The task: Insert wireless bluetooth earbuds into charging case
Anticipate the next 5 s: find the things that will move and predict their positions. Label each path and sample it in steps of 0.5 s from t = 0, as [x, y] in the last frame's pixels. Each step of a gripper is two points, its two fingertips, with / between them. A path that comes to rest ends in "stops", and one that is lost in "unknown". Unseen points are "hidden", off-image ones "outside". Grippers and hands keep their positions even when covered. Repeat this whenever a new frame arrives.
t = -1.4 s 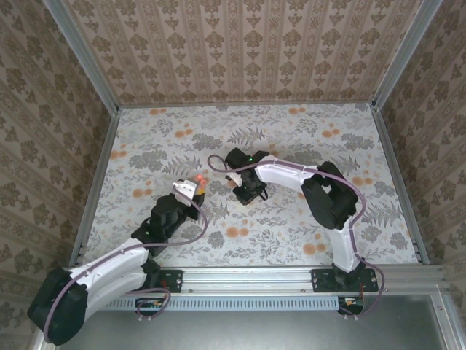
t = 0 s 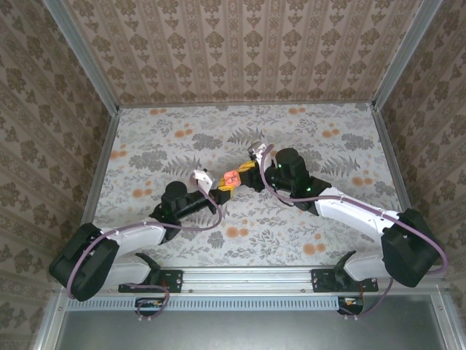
pink charging case: [232, 179] [232, 176] [231, 174] [235, 178] [239, 182] [242, 185] [245, 188] [245, 190] [246, 192] [253, 190] [259, 188]
robot's left gripper: [233, 182]/[235, 186] [232, 180]/[235, 183] [232, 179]/[235, 182] [235, 183]/[238, 186] [244, 189]/[245, 193] [244, 190]/[245, 194] [243, 188]/[244, 192] [244, 191]/[245, 195] [245, 191]/[246, 196] [235, 175]/[243, 194] [208, 172]/[229, 184]
robot's right gripper: [238, 170]/[242, 166] [237, 173]/[241, 169] [235, 176]/[244, 167] [248, 168]/[257, 155] [251, 189]/[257, 171] [245, 194]/[245, 179] [258, 189]/[259, 175] [253, 197]/[253, 182] [248, 193]/[248, 189] [260, 190]/[260, 186] [263, 191]/[264, 189]

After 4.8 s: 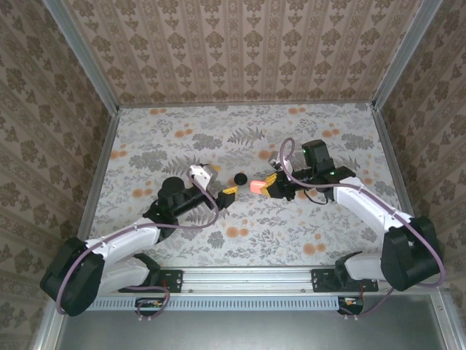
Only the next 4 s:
robot's left gripper: [221, 169]/[238, 187] [202, 174]/[225, 183] [200, 176]/[223, 184] [194, 172]/[218, 179] [154, 163]/[182, 163] [134, 177]/[161, 174] [140, 171]/[166, 169] [135, 166]/[160, 163] [136, 166]/[161, 163]
robot's right gripper: [262, 188]/[263, 185] [262, 188]/[264, 187] [264, 192]/[266, 191] [267, 191]/[276, 188] [284, 169]/[300, 164] [308, 173]/[333, 169] [308, 167]/[333, 164] [310, 163]/[335, 161] [311, 162]/[336, 161]

